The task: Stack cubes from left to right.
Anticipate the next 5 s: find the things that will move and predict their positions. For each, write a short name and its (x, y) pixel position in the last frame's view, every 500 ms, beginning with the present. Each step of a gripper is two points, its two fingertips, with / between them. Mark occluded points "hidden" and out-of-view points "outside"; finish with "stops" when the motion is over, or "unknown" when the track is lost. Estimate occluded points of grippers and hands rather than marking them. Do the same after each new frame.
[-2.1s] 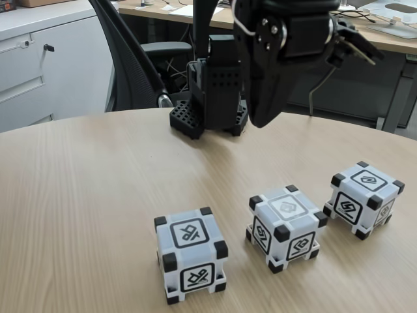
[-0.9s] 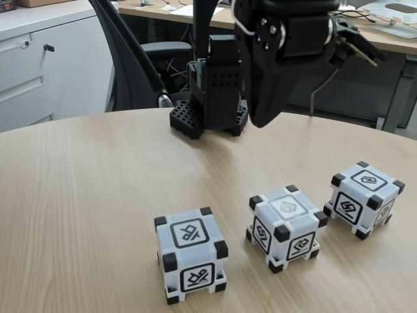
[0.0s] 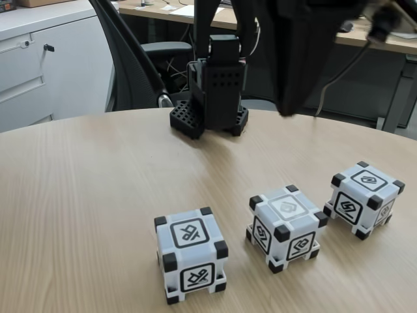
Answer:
gripper: (285, 122)/(285, 122) (334, 147)/(334, 147) (362, 141)/(362, 141) (355, 150)/(355, 150) (354, 147)/(354, 148) (354, 149)/(364, 156) (354, 150)/(381, 169) (353, 149)/(408, 187) (336, 148)/(384, 191) (332, 154)/(378, 200) (321, 163)/(361, 211)

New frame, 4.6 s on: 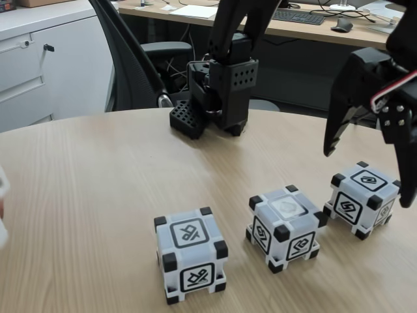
white cube with black corners: (364, 200) (364, 200) (365, 201) (365, 201) (364, 200) (369, 189) (386, 166) (366, 147) (306, 155) (247, 163) (198, 168)
gripper: (329, 156)/(374, 202) (323, 165)/(363, 213) (333, 176)/(376, 221) (337, 184)/(380, 228) (329, 192)/(360, 228) (333, 191)/(356, 217) (357, 167)/(390, 189) (344, 146)/(374, 168) (274, 163)/(293, 191) (204, 166)/(211, 196) (192, 165)/(195, 195)

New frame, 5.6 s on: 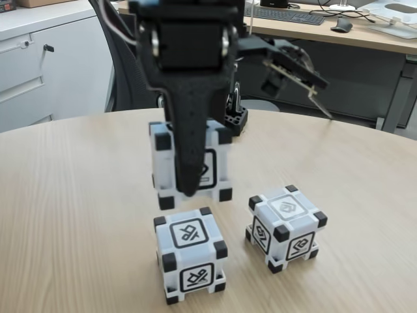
white cube with black corners: (190, 164) (189, 184) (188, 195) (187, 204) (186, 213) (186, 214) (186, 213) (189, 213) (191, 213) stops
gripper: (184, 163)/(187, 192) (183, 183)/(184, 216) (183, 183)/(185, 216) (182, 191)/(184, 225) (181, 206)/(182, 242) (181, 206)/(182, 242) (180, 205)/(182, 240) (183, 195)/(185, 228) (183, 194)/(189, 248) (184, 194)/(191, 254) (190, 188)/(199, 249)

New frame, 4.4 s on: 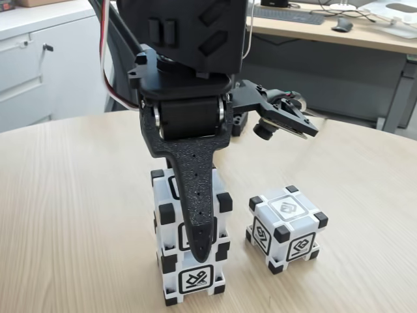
white cube with black corners: (286, 227) (286, 227) (286, 227) (286, 227) (286, 227) (286, 227) (286, 227) (286, 227) (287, 228) (287, 230) (298, 216)
gripper: (184, 194)/(191, 254) (184, 188)/(191, 249) (222, 190)/(245, 251) (245, 189)/(272, 249) (276, 172)/(311, 228) (261, 170)/(289, 225) (260, 171)/(290, 226) (261, 191)/(290, 245) (260, 200)/(286, 250) (265, 217)/(282, 248) (270, 213)/(287, 243)

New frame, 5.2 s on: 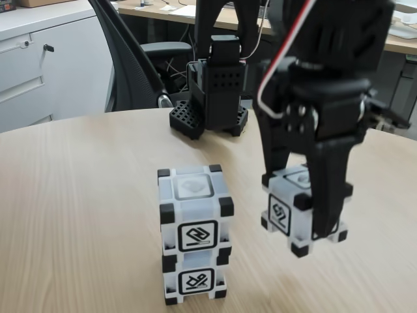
white cube with black corners: (306, 207) (309, 164) (301, 125) (282, 94) (219, 93) (181, 112) (174, 126) (174, 114) (170, 90) (161, 63) (163, 109)
gripper: (279, 200)/(300, 229) (281, 162)/(303, 185) (278, 133)/(301, 151) (258, 111)/(280, 123) (207, 110)/(215, 124) (166, 128)/(163, 149) (165, 128)/(162, 149) (164, 128)/(164, 148) (157, 99)/(154, 107) (151, 83)/(144, 83) (160, 116)/(152, 131)

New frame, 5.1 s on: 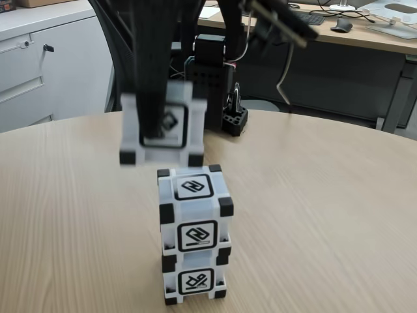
white cube with black corners: (195, 214) (195, 214) (195, 214) (195, 214) (195, 214) (195, 214) (195, 212) (195, 209) (194, 205) (195, 208) (197, 215)
white cube with black corners: (164, 122) (169, 130) (189, 132) (203, 134) (206, 135) (204, 139) (203, 145) (201, 144) (200, 144) (201, 150) (204, 160)
gripper: (161, 128)/(153, 148) (165, 134)/(159, 154) (164, 134)/(160, 155) (192, 137)/(196, 158) (191, 137)/(195, 158) (189, 141)/(192, 164) (189, 144)/(192, 168) (190, 146)/(193, 170) (187, 145)/(192, 170) (192, 147)/(202, 203) (191, 145)/(206, 208)

